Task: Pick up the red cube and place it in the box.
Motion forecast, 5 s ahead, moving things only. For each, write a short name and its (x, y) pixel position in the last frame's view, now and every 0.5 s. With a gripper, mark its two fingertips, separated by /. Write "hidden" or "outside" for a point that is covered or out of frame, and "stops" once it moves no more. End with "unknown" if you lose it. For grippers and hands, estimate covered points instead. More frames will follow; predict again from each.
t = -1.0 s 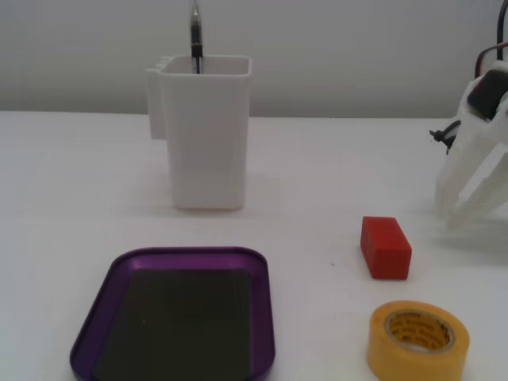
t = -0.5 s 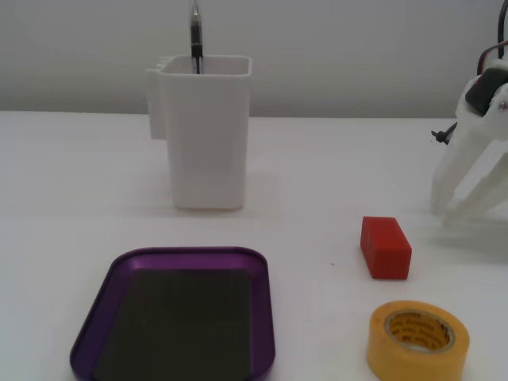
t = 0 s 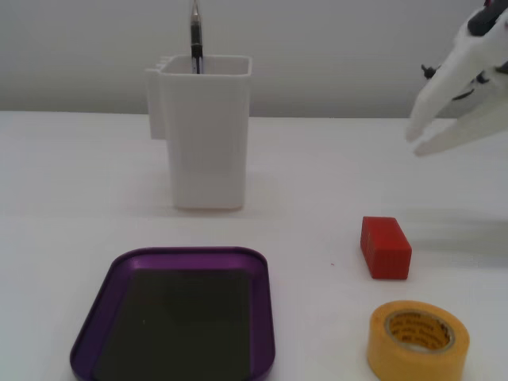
red block: (386, 248) (386, 248) (386, 248) (386, 248) (386, 248) (386, 248) (390, 202) (366, 121) (326, 91) (297, 84) (260, 160)
gripper: (417, 120)/(416, 119) (401, 112)/(374, 100) (428, 184)/(366, 190) (417, 235)/(357, 237) (404, 243)/(352, 241) (405, 266)/(357, 268) (406, 259)/(395, 260) (372, 88)/(363, 83) (309, 58)/(299, 48) (289, 90)/(280, 81) (253, 175)/(243, 170)

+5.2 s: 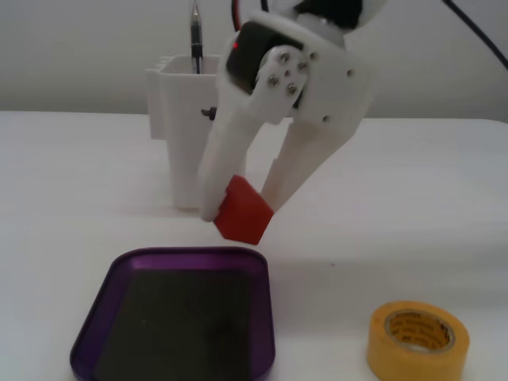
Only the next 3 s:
red block: (240, 210) (221, 266) (218, 275) (212, 283) stops
gripper: (229, 215)/(219, 212) (211, 275)/(200, 273) (218, 269)/(178, 267) (221, 97)/(164, 73) (316, 60)/(268, 42) (407, 137)/(367, 124) (451, 189)/(414, 174)

